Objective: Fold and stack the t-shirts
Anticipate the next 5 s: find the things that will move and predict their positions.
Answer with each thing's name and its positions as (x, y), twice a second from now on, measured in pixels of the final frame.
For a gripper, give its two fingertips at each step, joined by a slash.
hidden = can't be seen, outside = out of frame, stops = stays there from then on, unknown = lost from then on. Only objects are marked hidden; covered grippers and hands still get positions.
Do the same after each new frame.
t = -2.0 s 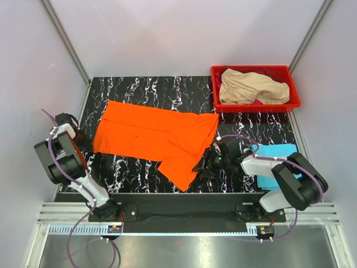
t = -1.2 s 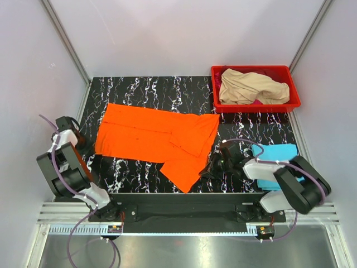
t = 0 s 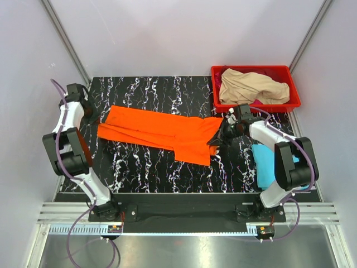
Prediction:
orange t-shirt: (164, 133) (164, 133) (161, 138) (158, 144) stops
robot's left gripper: (98, 123)/(98, 123) (101, 123)/(101, 123) (94, 142)/(94, 142) (82, 159)/(89, 153) (108, 130)/(111, 127) (111, 127)/(114, 125) (111, 127)/(114, 125) (110, 127)/(114, 124) (110, 129)/(115, 125) (106, 127)/(112, 124) (100, 132)/(107, 128)
robot's right gripper: (208, 144)/(208, 144) (208, 136)/(208, 136) (208, 162)/(208, 162) (208, 165)/(213, 169) (206, 148)/(209, 149) (201, 159)/(205, 161) (200, 158)/(204, 161) (201, 160)/(205, 163) (201, 155)/(201, 155) (201, 154)/(201, 154) (203, 152)/(203, 152)

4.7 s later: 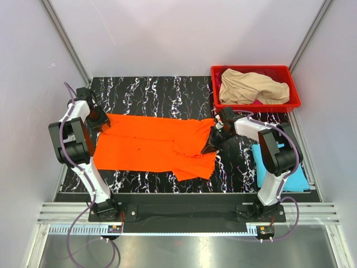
orange t-shirt: (157, 145) (157, 145) (157, 145) (157, 142) (158, 138) (158, 135) (158, 138) (157, 141) stops
robot's left gripper: (102, 131)/(109, 126) (101, 133)/(107, 129) (104, 130)/(104, 130) (102, 113)/(102, 113) (106, 105)/(106, 105) (104, 100)/(104, 100) (105, 112)/(105, 112) (103, 117)/(103, 117) (104, 123)/(104, 123) stops
robot's right gripper: (202, 153)/(202, 153) (204, 152)/(204, 152) (205, 151)/(205, 151) (210, 111)/(210, 111) (209, 87)/(209, 87) (206, 82)/(206, 82) (207, 93)/(207, 93) (208, 106)/(208, 106) (208, 110)/(208, 110) (208, 114)/(208, 114) (209, 114)/(209, 114)

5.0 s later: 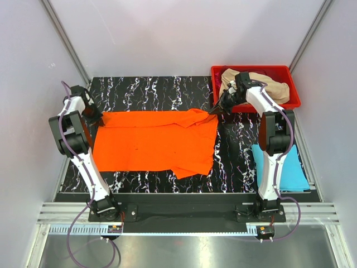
robot's left gripper: (104, 125)/(104, 125) (103, 124)/(103, 124) (103, 124)/(103, 124) (102, 125)/(102, 125) (101, 126)/(101, 126) (99, 125)/(99, 125) (100, 130)/(100, 130) (97, 130)/(100, 128) (105, 118)/(109, 116) (106, 120)/(109, 118) (108, 120)/(114, 117)
robot's right gripper: (209, 114)/(209, 114) (209, 114)/(209, 114) (209, 114)/(209, 114) (209, 114)/(209, 114) (209, 118)/(209, 118) (209, 119)/(209, 119) (210, 122)/(210, 122) (207, 127)/(207, 127) (200, 132)/(200, 132) (194, 134)/(194, 134) (189, 129)/(194, 133)

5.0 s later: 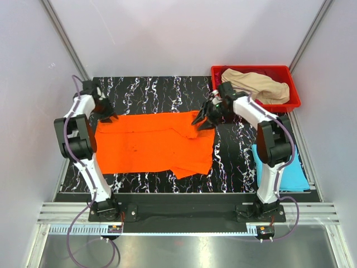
robot's left gripper: (113, 121)/(118, 118) (188, 125)/(195, 127) (187, 136)/(195, 139) (191, 137)/(191, 137) (178, 125)/(178, 125) (171, 125)/(171, 125) (171, 125)/(171, 125) (171, 128)/(171, 128) (178, 134)/(178, 134) (183, 134)/(183, 134) (190, 125)/(191, 125)
robot's right gripper: (192, 125)/(198, 130) (204, 120)/(209, 125) (207, 129)/(213, 134) (207, 127)/(213, 131) (201, 120)/(204, 123) (195, 120)/(199, 124) (195, 124)/(199, 126) (203, 127)/(203, 127) (206, 129)/(206, 129) (211, 127)/(211, 127) (211, 124)/(216, 125)

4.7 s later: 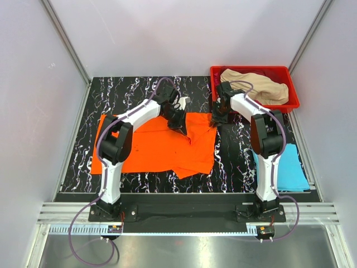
robot's left gripper: (186, 134)/(186, 134) (191, 118)/(193, 118) (176, 126)/(182, 126) (181, 138)/(186, 138) (184, 129)/(189, 130) (182, 132)/(188, 132) (184, 131)/(185, 131) (184, 131)/(184, 131) (183, 130)/(183, 130) (180, 131)/(180, 131) (175, 133)/(175, 133)
robot's right gripper: (211, 126)/(213, 127) (210, 121)/(215, 123) (201, 124)/(206, 126) (202, 130)/(207, 132) (201, 131)/(206, 133) (201, 130)/(206, 131) (201, 131)/(206, 132) (202, 131)/(207, 132) (202, 131)/(207, 133) (202, 132)/(202, 132) (196, 137)/(196, 137)

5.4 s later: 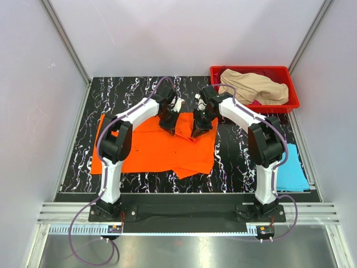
robot's left gripper: (173, 134)/(173, 134) (169, 130)/(176, 131) (192, 143)/(199, 143) (188, 145)/(196, 145) (191, 144)/(191, 144) (192, 143)/(192, 143) (187, 143)/(194, 143) (192, 143)/(195, 143) (191, 144)/(191, 144) (191, 147)/(191, 147) (190, 153)/(194, 152)
robot's right gripper: (192, 137)/(194, 137) (205, 128)/(210, 130) (206, 122)/(212, 125) (206, 122)/(212, 125) (208, 124)/(214, 126) (209, 123)/(215, 125) (211, 123)/(215, 124) (211, 123)/(215, 124) (211, 120)/(214, 121) (213, 119)/(213, 119) (214, 119)/(214, 119)

